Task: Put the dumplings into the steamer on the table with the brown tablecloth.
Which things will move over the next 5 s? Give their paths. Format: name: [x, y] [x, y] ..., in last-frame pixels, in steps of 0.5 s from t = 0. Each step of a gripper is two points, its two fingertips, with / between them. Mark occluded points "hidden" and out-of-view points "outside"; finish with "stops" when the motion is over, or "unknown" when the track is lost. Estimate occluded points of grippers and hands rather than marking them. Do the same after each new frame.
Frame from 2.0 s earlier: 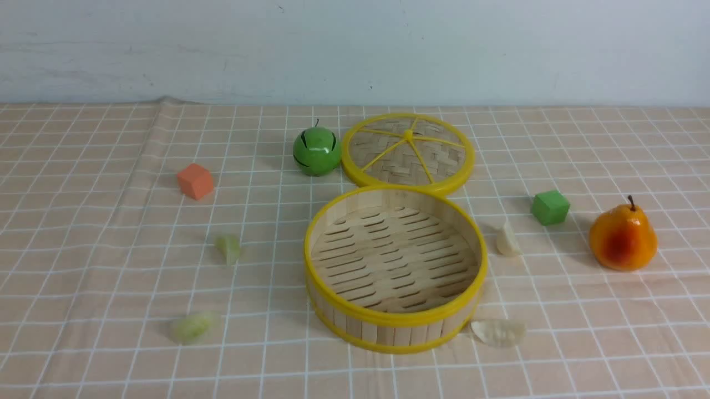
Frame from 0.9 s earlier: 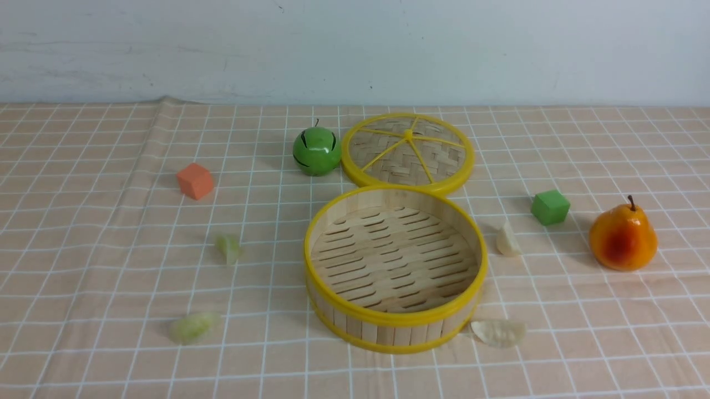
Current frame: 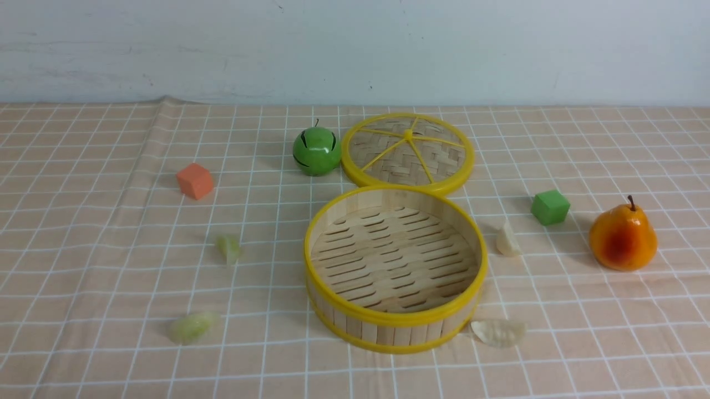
pale green dumpling: [229, 247] [229, 247] [229, 247] [229, 247] [229, 247] [229, 247] [229, 247] [229, 247] [229, 247] [246, 247] [353, 230]
robot's left gripper: outside outside outside outside outside outside/[14, 268] [134, 337]/[134, 337] [263, 222]/[263, 222] [215, 225]/[248, 220] [219, 241]/[234, 238] [354, 200]/[371, 198]
robot's right gripper: outside outside outside outside outside outside [605, 353]/[607, 353] [547, 361]/[548, 361] [543, 350]/[545, 349] [540, 347]/[543, 346] [537, 347]/[541, 345]

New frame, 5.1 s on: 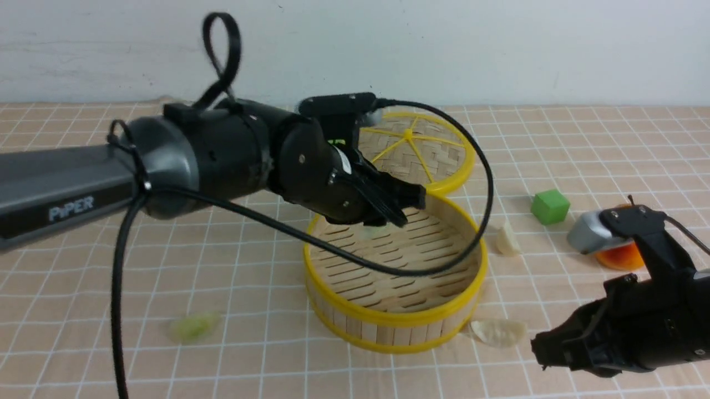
pale green dumpling: [375, 226] [372, 256] [378, 250] [378, 250] [378, 250] [378, 250] [378, 250] [378, 250] hidden hidden [378, 250]
pale green dumpling: [193, 327] [193, 327] [193, 327] [193, 327] [189, 329] [180, 337] [213, 324] [307, 285] [371, 293] stops
robot's left gripper: [380, 213]/[397, 214] [369, 236]/[399, 237] [204, 254]/[237, 261] [183, 290]/[211, 296] [190, 315]/[202, 319] [175, 328]/[202, 333] [170, 336]/[197, 342] [340, 262]/[368, 269] [377, 283]/[400, 293] [368, 267]/[408, 285] [287, 107]/[292, 109]
robot's right gripper: [535, 352]/[539, 350] [528, 360]/[533, 358] [523, 365]/[529, 363] [518, 363]/[525, 361] [515, 366]/[523, 364] [515, 367]/[523, 365] [515, 367]/[523, 364] [515, 357]/[524, 354] [509, 363]/[518, 361] [509, 351]/[519, 348] [516, 329]/[528, 326]

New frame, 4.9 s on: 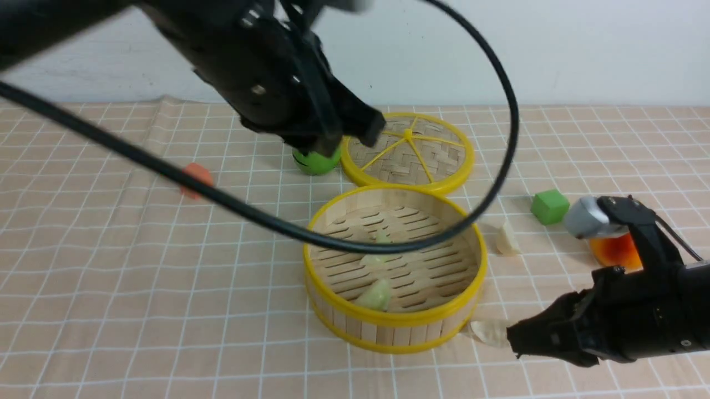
white dumpling: [507, 241] [507, 241] [507, 241] [507, 244] [487, 174] [430, 253] [431, 259] [433, 259] [434, 259] [434, 259] hidden
white dumpling: [498, 331] [498, 331] [498, 331] [498, 331] [498, 331] [498, 331] [498, 331] [498, 331] [495, 331] [482, 287] [433, 288]
robot's left gripper: [316, 129]/[333, 135] [133, 272]/[133, 272] [73, 334]/[73, 334] [48, 321]/[48, 321] [48, 320]/[48, 320] [49, 319]/[49, 319] [47, 316]/[47, 316] [53, 313]/[53, 313] stops
robot's right gripper: [510, 340]/[521, 337] [559, 223]/[585, 222] [506, 226]/[535, 223] [490, 239]/[507, 236] [465, 163]/[481, 161] [407, 245]/[420, 238] [414, 241]/[442, 230] [502, 314]/[532, 300] [480, 335]/[502, 326] [503, 308]/[516, 303] [413, 281]/[422, 269]

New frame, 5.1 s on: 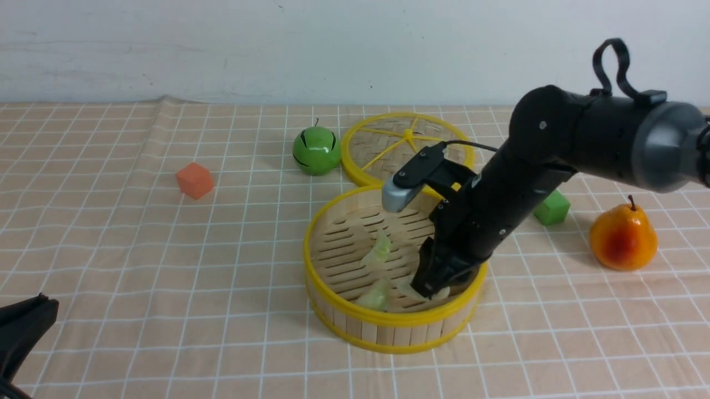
white dumpling: [425, 290] [439, 292] stops
robot's left gripper: [50, 309]/[50, 309] [50, 309]/[50, 309] [49, 308]/[51, 309] [48, 308]/[51, 309] [48, 307]/[52, 309] [47, 308]/[51, 310] [45, 309]/[51, 312] [45, 308]/[52, 312] [37, 325]/[45, 329] outside outside
robot's right gripper: [418, 289]/[426, 277] [416, 255]/[438, 233] [646, 9]/[646, 9] outside outside outside outside stops

